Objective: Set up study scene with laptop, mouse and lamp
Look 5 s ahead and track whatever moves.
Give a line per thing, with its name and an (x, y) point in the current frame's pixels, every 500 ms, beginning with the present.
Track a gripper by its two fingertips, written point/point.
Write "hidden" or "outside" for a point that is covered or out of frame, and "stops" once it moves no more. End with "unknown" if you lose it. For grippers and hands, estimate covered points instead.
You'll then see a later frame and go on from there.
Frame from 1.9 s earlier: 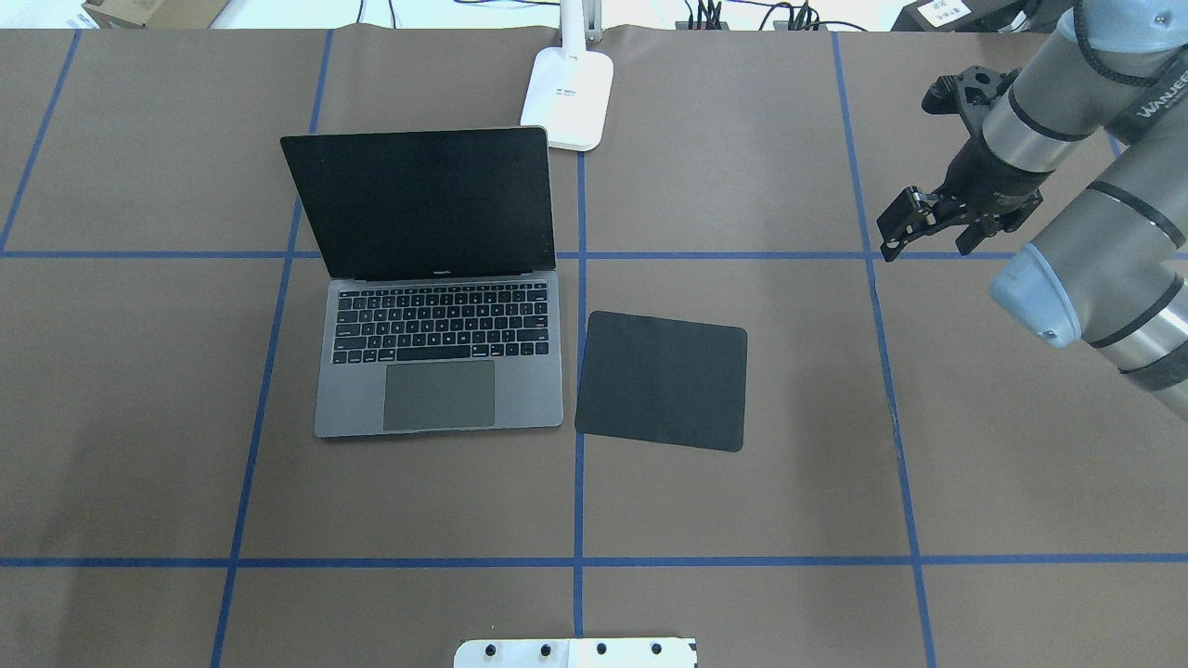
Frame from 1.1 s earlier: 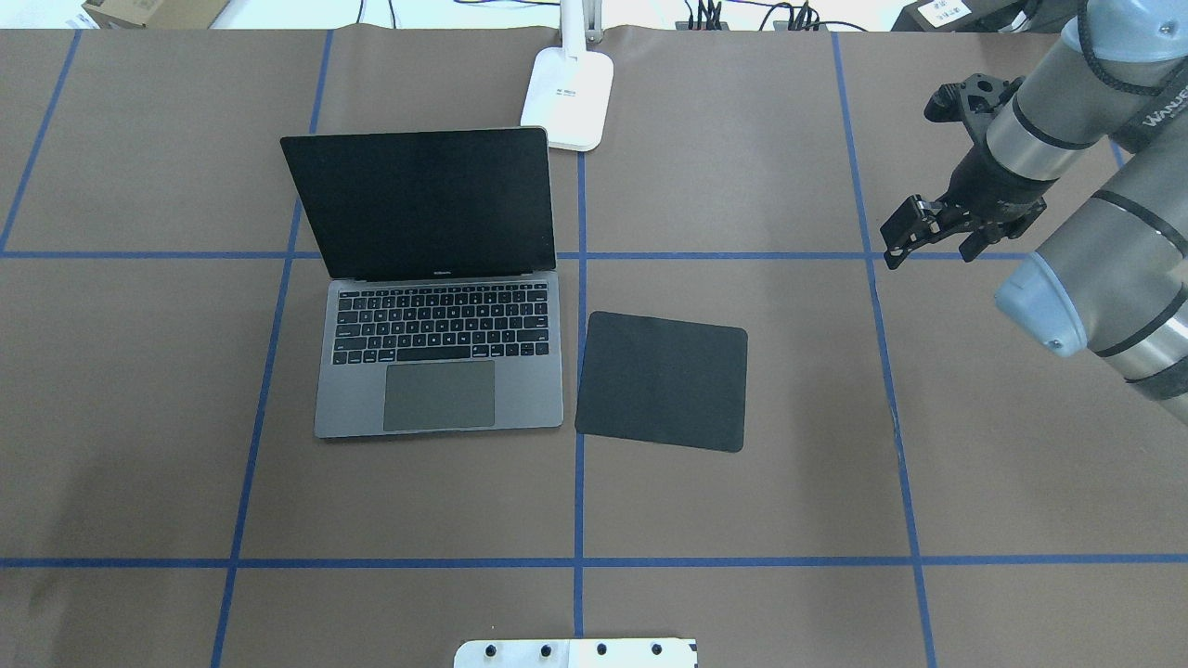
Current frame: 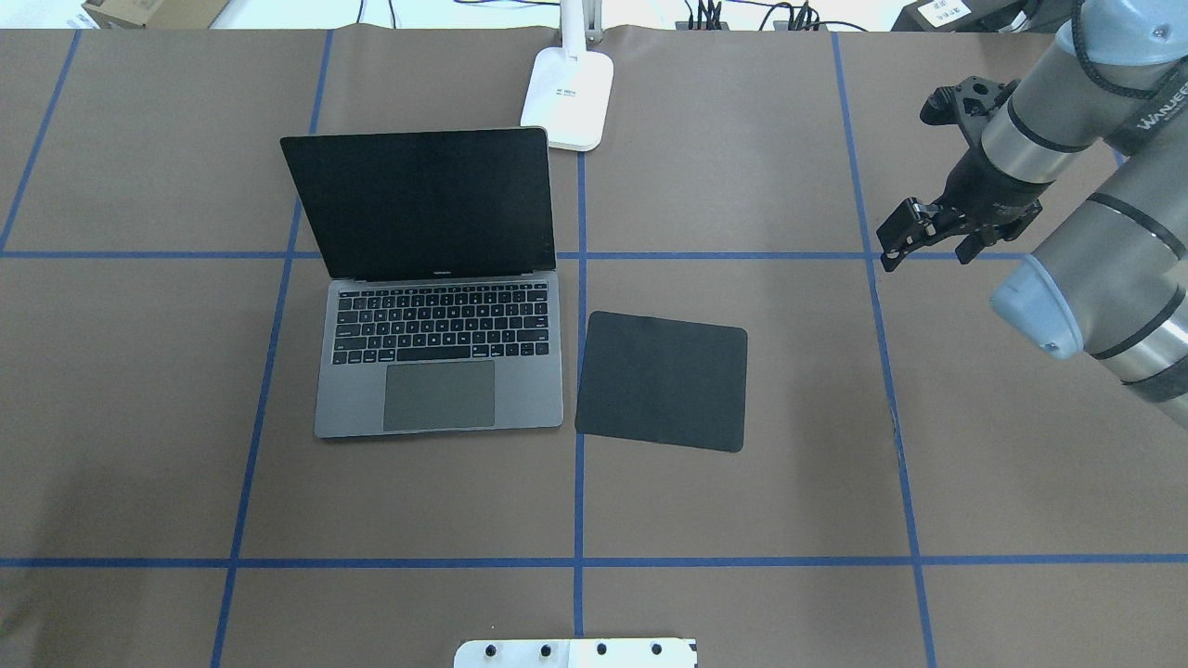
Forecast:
white computer mouse: hidden hidden hidden hidden hidden (241, 544) (410, 464) (578, 384) (658, 353) (671, 359) (668, 373)
robot's left gripper: outside outside outside outside (38, 632)/(85, 626) (230, 552)/(279, 540) (430, 467)/(481, 453) (571, 394)/(619, 382) (644, 359)/(689, 351) (645, 368)/(689, 364) (644, 381)/(687, 377)
robot's right gripper: (887, 265)/(956, 258) (886, 265)/(954, 258) (885, 265)/(953, 257) (885, 264)/(954, 257) (885, 263)/(954, 255) (886, 263)/(956, 256) (897, 257)/(967, 251) (910, 255)/(980, 249) stops

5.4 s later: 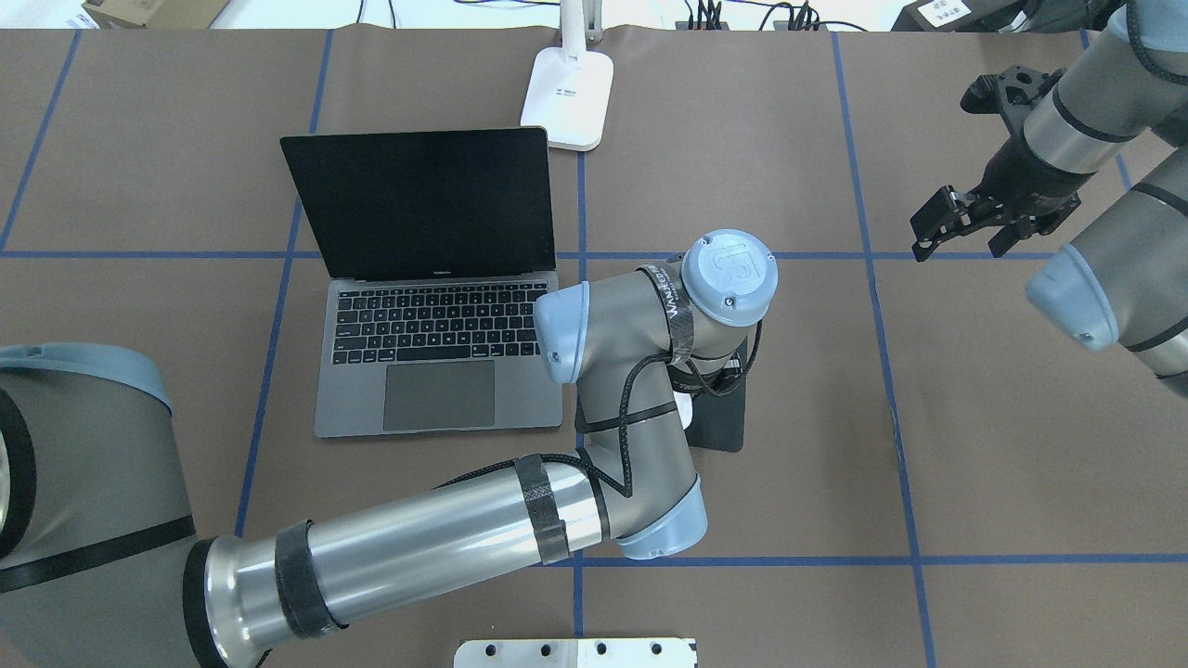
robot's left gripper: (643, 396)/(685, 393) (636, 393)/(703, 387) (594, 363)/(666, 356) (378, 380)/(460, 377) (159, 321)/(245, 332) outside outside outside outside outside outside
robot's right gripper: (919, 255)/(989, 251) (918, 255)/(988, 251) (939, 249)/(1010, 246) (1057, 259)/(1125, 253) (1148, 266)/outside outside outside outside outside outside outside

